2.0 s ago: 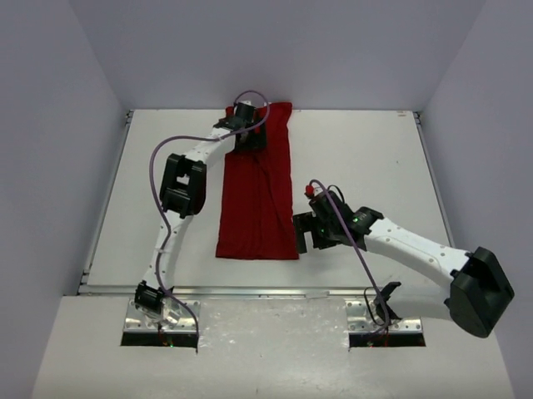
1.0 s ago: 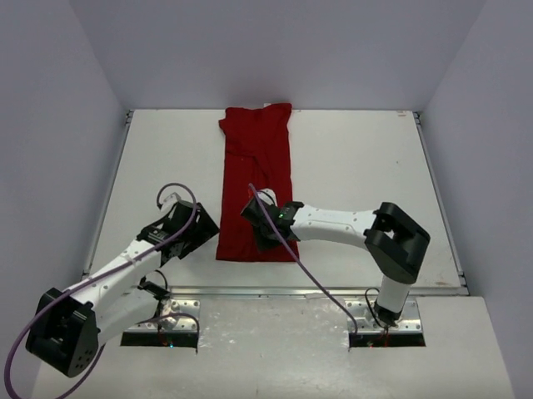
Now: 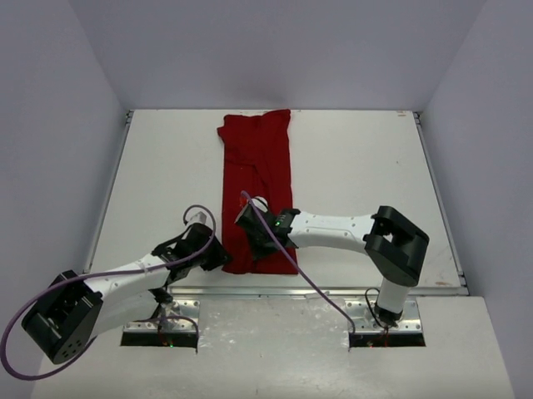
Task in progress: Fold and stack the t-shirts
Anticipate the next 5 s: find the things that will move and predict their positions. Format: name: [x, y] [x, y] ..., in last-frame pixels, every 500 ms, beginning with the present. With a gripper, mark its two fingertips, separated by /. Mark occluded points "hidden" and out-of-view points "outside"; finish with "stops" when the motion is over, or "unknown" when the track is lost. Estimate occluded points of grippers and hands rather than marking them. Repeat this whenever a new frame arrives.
left gripper: [228, 263]/[231, 259] [214, 185]/[224, 177] [214, 149]/[228, 140] [216, 141]/[223, 135] [220, 136]/[229, 128] [220, 138]/[224, 133] [224, 140]/[227, 136] [226, 131]/[230, 127] [232, 119]/[235, 116] [229, 131]/[239, 121] [232, 124]/[245, 115]
right gripper: [254, 260]/[261, 258] [280, 229]/[297, 228] [296, 231]/[316, 229] [299, 239]/[319, 236] [300, 241]/[319, 238] [300, 241]/[319, 238] [299, 242]/[317, 239] [298, 243]/[317, 239] [298, 243]/[316, 239] [298, 243]/[316, 239] [297, 238]/[312, 235]

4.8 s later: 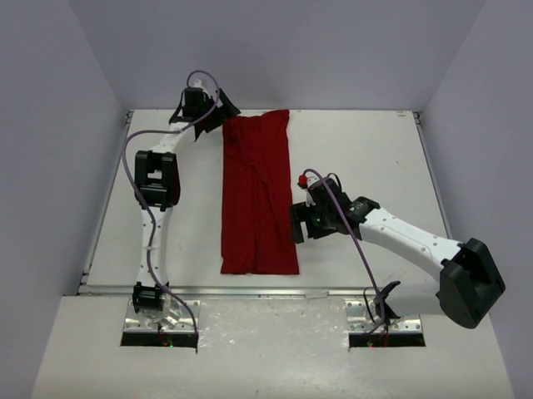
red t-shirt: [257, 195] [257, 195] [256, 193] [256, 193] [256, 193] [256, 193] [256, 193] [255, 195] [254, 189] [254, 175] [253, 166]
left gripper: [227, 123]/[241, 112] [243, 127]/[253, 122] [240, 139]/[249, 133] [228, 130]/[242, 119] [217, 204]/[232, 193] [215, 257]/[227, 249] [222, 267]/[228, 262] [225, 264]/[229, 260] [228, 246]/[230, 243] [228, 209]/[230, 206] [224, 173]/[227, 170]
right gripper: [297, 244]/[315, 239] [297, 225]/[307, 226] [292, 224]/[309, 225] [290, 225]/[310, 226] [293, 247]/[311, 250] [290, 263]/[304, 267] [287, 262]/[300, 267] [292, 259]/[299, 262] [293, 240]/[296, 243] [286, 201]/[289, 203] [277, 167]/[280, 168]

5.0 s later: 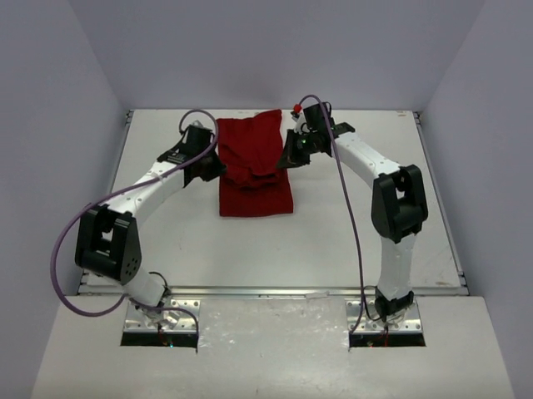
left gripper: [224, 173]/[227, 170] [226, 170]/[229, 166] [220, 159]/[231, 151] [218, 168]/[228, 160] [220, 190]/[228, 184] [225, 194]/[234, 188] [232, 197]/[246, 188] [232, 200]/[247, 192] stops
right gripper: [277, 166]/[280, 168] [277, 156]/[281, 159] [277, 152]/[286, 156] [278, 160]/[288, 164] [284, 174]/[290, 176] [283, 174]/[292, 177] [282, 168]/[295, 169] [283, 170]/[297, 172] [283, 172]/[296, 174] [283, 172]/[291, 173] [280, 167]/[285, 168]

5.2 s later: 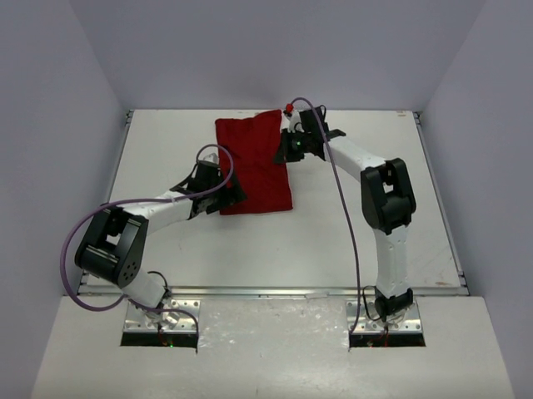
red t-shirt: [253, 165] [253, 163] [254, 164] [254, 164] [254, 164] [255, 164] [255, 164] [257, 162] [258, 161] [258, 161] [265, 164]
right gripper: [274, 161]/[278, 163] [282, 165]/[285, 167] [283, 165]/[286, 168] [272, 162]/[275, 163] [279, 169]/[283, 172] [283, 165]/[290, 171] [286, 161]/[290, 163] [283, 165]/[287, 168] [282, 157]/[285, 160] [281, 157]/[285, 160] [285, 144]/[293, 158]

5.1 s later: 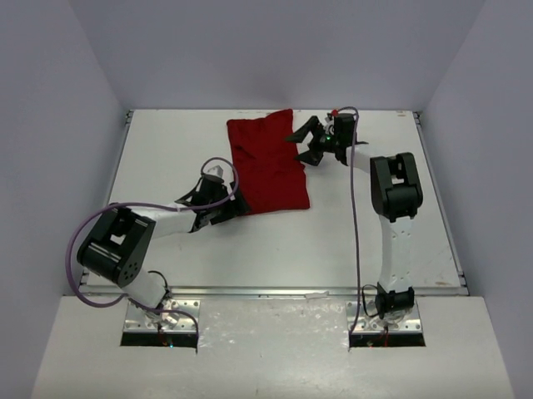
red t-shirt: [267, 165] [267, 165] [267, 165] [267, 166] [266, 166] [266, 167] [266, 176] [269, 198] [269, 201] [268, 199] [270, 190]
left gripper: [236, 217]/[249, 209] [238, 216]/[245, 211] [242, 212]/[247, 208] [239, 218]/[243, 214] [234, 221]/[240, 216] [234, 216]/[239, 212] [233, 223]/[236, 220] [230, 235]/[232, 231] [227, 209]/[229, 206] [227, 180]/[230, 176] [237, 164]/[241, 161]
right gripper: [286, 140]/[295, 158] [298, 169]/[305, 177] [300, 203]/[303, 206] [301, 206]/[307, 211] [301, 202]/[311, 212] [295, 208]/[303, 211] [301, 220]/[306, 223] [311, 226]/[315, 229] [308, 201]/[312, 205] [304, 175]/[307, 178] [302, 164]/[306, 166]

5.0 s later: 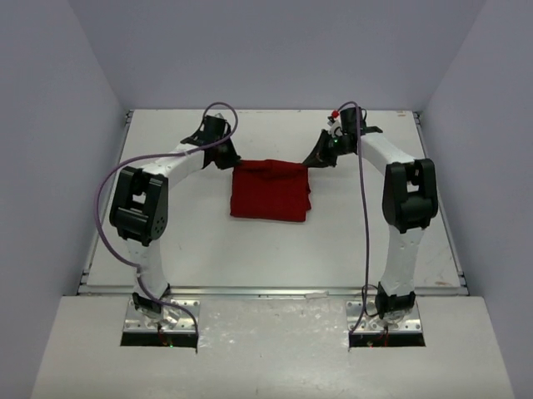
left gripper: [237, 164]/[241, 160] [236, 163]/[243, 158] [230, 171]/[243, 162] [238, 196]/[245, 191] [240, 207]/[245, 202] [238, 212]/[250, 204] [236, 199]/[249, 191] [232, 185]/[243, 178] [227, 174]/[236, 167] [226, 176]/[233, 169] [235, 209]/[239, 204]
right gripper: [302, 164]/[306, 166] [301, 161]/[308, 165] [296, 168]/[314, 177] [292, 203]/[304, 205] [295, 207]/[307, 211] [304, 205]/[317, 215] [303, 186]/[315, 191] [301, 176]/[316, 180] [300, 172]/[320, 178] [300, 179]/[320, 185] [302, 213]/[313, 214]

